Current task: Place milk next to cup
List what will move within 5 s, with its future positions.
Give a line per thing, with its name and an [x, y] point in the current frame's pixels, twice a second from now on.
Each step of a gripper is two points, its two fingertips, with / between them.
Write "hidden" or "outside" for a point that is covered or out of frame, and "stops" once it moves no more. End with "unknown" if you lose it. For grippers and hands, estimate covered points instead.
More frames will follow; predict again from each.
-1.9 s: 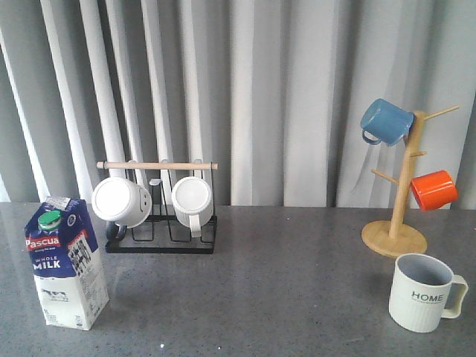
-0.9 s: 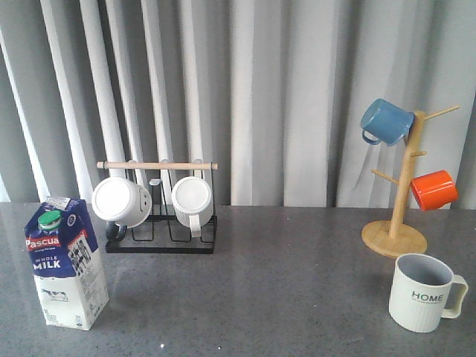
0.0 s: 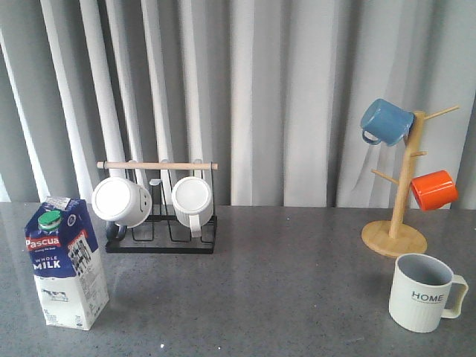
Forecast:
white HOME mug: [425, 293] [425, 293] [425, 293] [425, 293] [425, 293] [425, 293] [425, 293] [401, 285] [373, 274] [343, 264] [275, 286]
robot's left gripper: outside outside outside/[9, 202] outside/[18, 200] stops
robot's right gripper: outside outside outside outside outside outside [472, 312]/outside [462, 305]/outside [451, 299]/[458, 300] [366, 266]/[367, 266] [301, 284]/[302, 284]

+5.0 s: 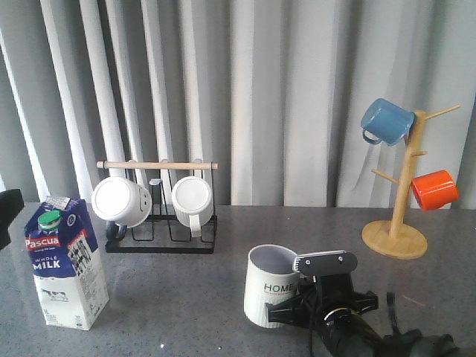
white HOME mug: [274, 286] [274, 299] stops
robot's left gripper: outside/[17, 200] outside/[17, 200] outside/[17, 200] outside/[17, 200] outside/[17, 200] outside/[17, 200] outside/[17, 199] outside/[20, 180] [7, 147]/[50, 147] [40, 186]/[77, 185] [51, 218]/[86, 217]
robot's right gripper: [301, 284]/[302, 284] [299, 288]/[304, 287] [294, 304]/[310, 300] [303, 289]/[319, 282] [421, 221]/[438, 215] outside [475, 228]/[475, 227] stops

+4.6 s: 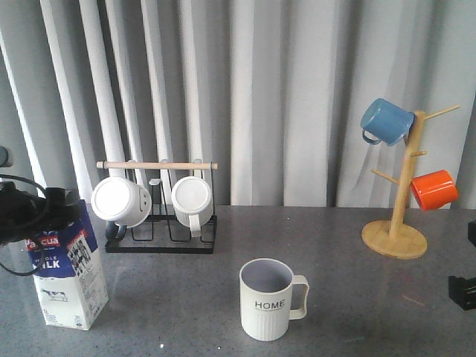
blue and white milk carton: [67, 263] [67, 263] [68, 262] [49, 218] [21, 187] [34, 181] [77, 178] [132, 214] [168, 239] [194, 257] [206, 267]
robot's left gripper: [44, 195]/[80, 194] [53, 223]/[86, 222] [61, 227]/[83, 227] [42, 197]/[66, 197] outside/[4, 141] outside/[16, 153] [43, 134]/[69, 132] [117, 192]/[142, 190] [170, 198]/[195, 200] [194, 222]/[217, 225] [199, 228]/[222, 229]

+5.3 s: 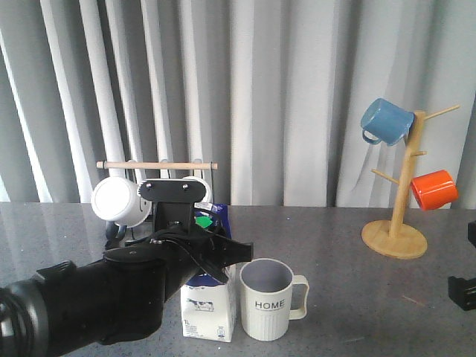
robot's left gripper: [201, 235]/[224, 236] [197, 236]/[223, 236] [190, 236]/[230, 236] [180, 182]/[210, 179] [147, 123]/[148, 123] [146, 122]/[146, 122] [224, 141]/[224, 141] [191, 244]/[191, 244] outside outside outside

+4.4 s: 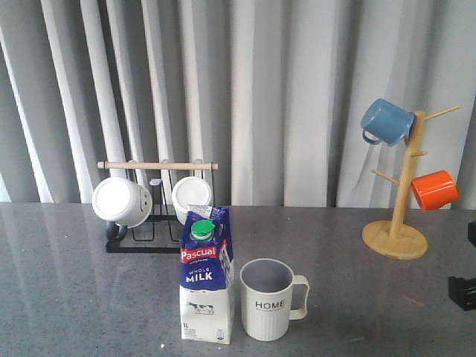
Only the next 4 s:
robot's right gripper: [474, 232]/[474, 232] [474, 231]/[474, 231] [474, 231]/[474, 231] [474, 232]/[474, 232] outside outside outside outside outside

